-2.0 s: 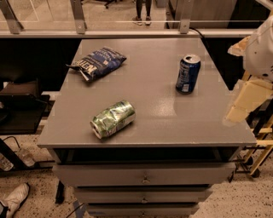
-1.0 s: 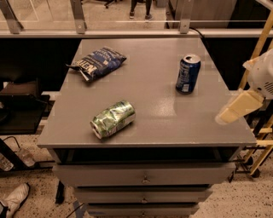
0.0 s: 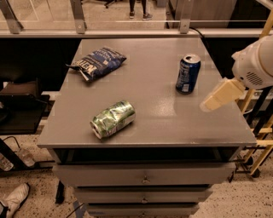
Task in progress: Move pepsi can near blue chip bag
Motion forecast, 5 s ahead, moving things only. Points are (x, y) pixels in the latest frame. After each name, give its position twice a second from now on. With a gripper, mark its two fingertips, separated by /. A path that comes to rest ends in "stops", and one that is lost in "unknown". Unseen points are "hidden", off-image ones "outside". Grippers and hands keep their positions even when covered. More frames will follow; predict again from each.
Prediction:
blue pepsi can: (188, 74) (188, 74) (188, 74) (188, 74) (188, 74) (188, 74) (188, 74) (188, 72) (186, 67) (185, 61) (180, 58)
robot gripper: (203, 107)/(233, 56) (192, 101)/(225, 58) (191, 100)/(224, 58) (187, 94)/(221, 59) (184, 87)/(218, 60) (180, 82)/(215, 59) (175, 79)/(210, 57) (173, 75)/(201, 56) (174, 68)/(194, 54) (174, 62)/(187, 52) (170, 59)/(180, 51)

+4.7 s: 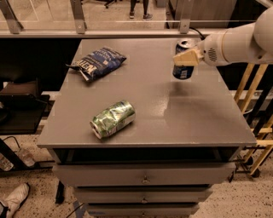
blue pepsi can: (184, 59) (177, 58) (158, 58) (133, 60) (116, 64) (112, 65) (108, 66) stops
robot gripper: (174, 60)/(185, 52) (167, 59)/(178, 50) (149, 60)/(159, 51) (124, 62)/(133, 52) (108, 67)/(117, 56) (104, 68)/(113, 57) (99, 69)/(109, 58) (99, 69)/(109, 58) (99, 71)/(110, 57) (98, 75)/(112, 53) (104, 75)/(126, 40)

